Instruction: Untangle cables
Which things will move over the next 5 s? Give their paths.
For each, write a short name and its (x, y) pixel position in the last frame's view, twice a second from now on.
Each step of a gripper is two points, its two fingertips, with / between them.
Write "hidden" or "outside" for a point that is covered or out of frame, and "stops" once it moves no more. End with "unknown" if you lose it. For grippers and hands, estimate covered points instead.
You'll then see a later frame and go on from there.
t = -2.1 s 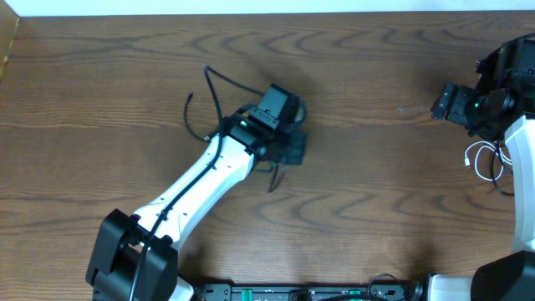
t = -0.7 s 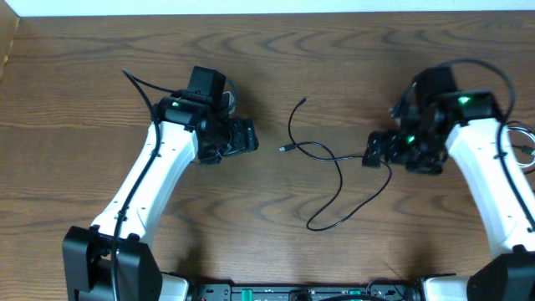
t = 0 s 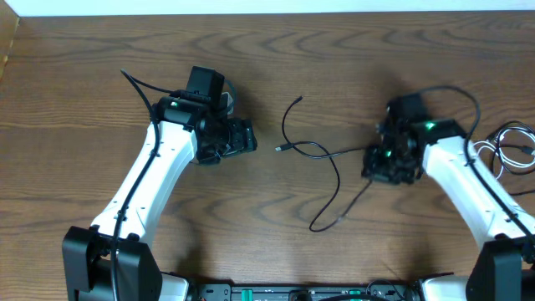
long black USB cable: (329, 169) (329, 162) (384, 148) (457, 132) (530, 115) (515, 127) (512, 127) (512, 127) (484, 127) (474, 124) (474, 124)
robot's left gripper: (224, 152)/(255, 144) (224, 152)/(255, 144) (224, 152)/(255, 144) (224, 153)/(255, 145) (223, 154)/(254, 146) (223, 155)/(254, 146) (223, 155)/(254, 146) (223, 155)/(254, 146) (223, 155)/(254, 147) (223, 156)/(254, 148) (203, 146)/(236, 142)
robot's right gripper: (363, 175)/(370, 177) (370, 148)/(370, 148) (441, 78)/(441, 78) outside outside outside outside (533, 108)/(533, 108) (443, 115)/(445, 116) (439, 121)/(454, 128) (423, 126)/(449, 133)

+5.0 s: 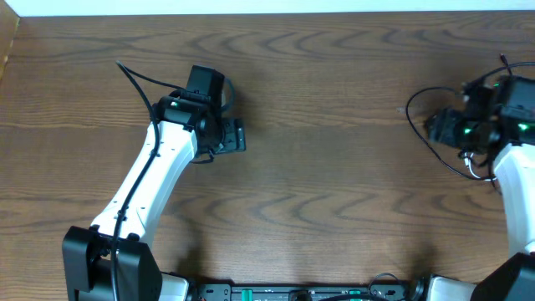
robot's left gripper: (203, 146)/(236, 142) (169, 181)/(212, 179) (168, 188)/(212, 182) (149, 198)/(196, 190) (148, 202)/(194, 194) stops
robot's right gripper: (423, 126)/(449, 133) (387, 161)/(430, 163) (393, 164)/(437, 166) (407, 187)/(456, 190) (405, 208)/(454, 211) (406, 208)/(454, 211) (419, 173)/(471, 176) (421, 155)/(473, 156) (409, 160)/(458, 161) (397, 169)/(443, 167) (397, 169)/(443, 167)

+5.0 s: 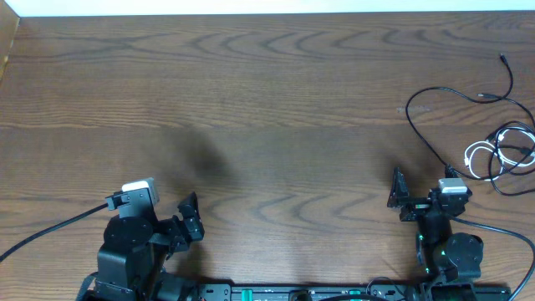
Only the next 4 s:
robot's left gripper: (147, 204)/(194, 196) (147, 204)/(194, 196) (145, 206)/(189, 196) (140, 175)/(181, 166) (146, 169)/(190, 165) (150, 171)/(194, 169) stops

